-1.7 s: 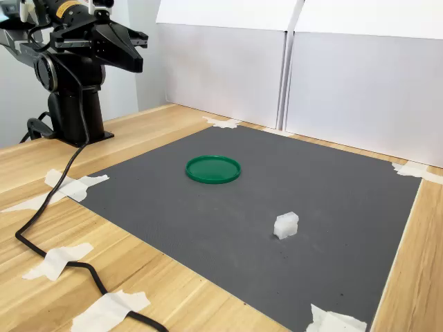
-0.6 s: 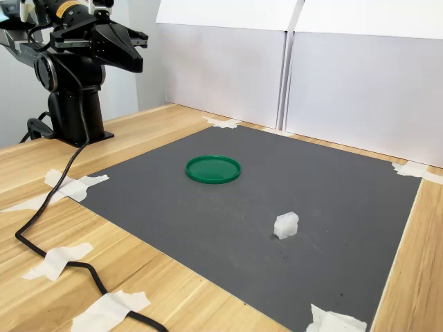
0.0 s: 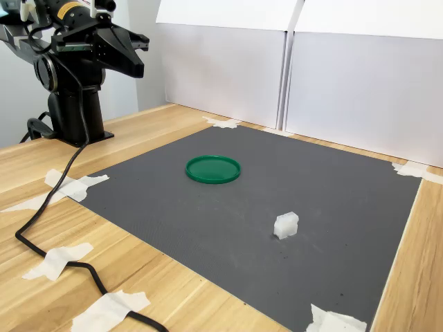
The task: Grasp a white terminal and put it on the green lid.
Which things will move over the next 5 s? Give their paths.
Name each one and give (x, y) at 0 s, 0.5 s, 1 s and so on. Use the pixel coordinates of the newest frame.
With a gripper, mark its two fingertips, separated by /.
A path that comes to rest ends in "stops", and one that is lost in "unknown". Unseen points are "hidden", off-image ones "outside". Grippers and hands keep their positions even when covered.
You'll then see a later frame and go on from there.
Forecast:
white terminal block: (286, 225) (286, 225) (286, 225) (286, 225) (286, 225) (286, 225) (286, 225) (276, 206) (252, 158) (226, 123) (212, 144)
gripper: (141, 72)/(141, 72) (162, 73)/(162, 73) (207, 96)/(207, 96) (249, 132)/(246, 134) (270, 149)/(255, 174) (285, 189)/(273, 224) (289, 205)/(277, 245) (286, 213)/(279, 235) (277, 181)/(273, 194) (216, 118)/(213, 126) (212, 149)/(209, 157)

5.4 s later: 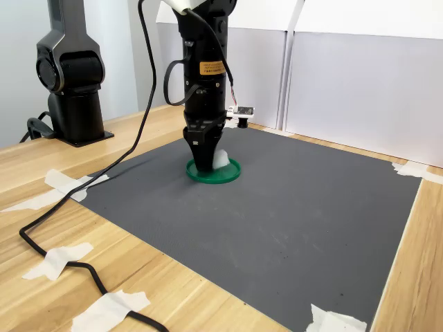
white terminal block: (219, 160) (257, 183) (253, 190) (253, 190) (253, 190) (253, 190) (253, 190) (254, 190) (248, 179) (217, 143) (210, 157)
gripper: (206, 162)/(204, 169) (209, 153)/(202, 174) (215, 135)/(199, 155) (246, 131)/(227, 153) (262, 160)/(249, 187) (261, 168)/(247, 196) (258, 173)/(244, 201) (254, 184)/(248, 195) (255, 171)/(250, 181) (211, 136)/(204, 144) (211, 153)/(204, 162)

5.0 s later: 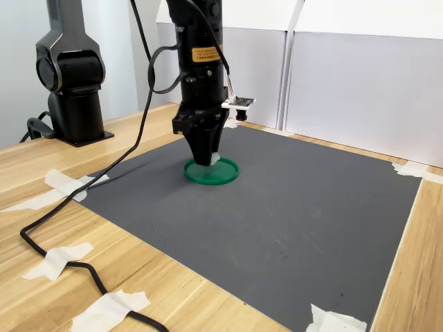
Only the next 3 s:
gripper: (211, 153)/(204, 162) (213, 155)/(207, 165) (220, 150)/(205, 173) (225, 85)/(218, 91) (176, 11)/(176, 11) (133, 66)/(133, 66) (129, 89)/(129, 89)

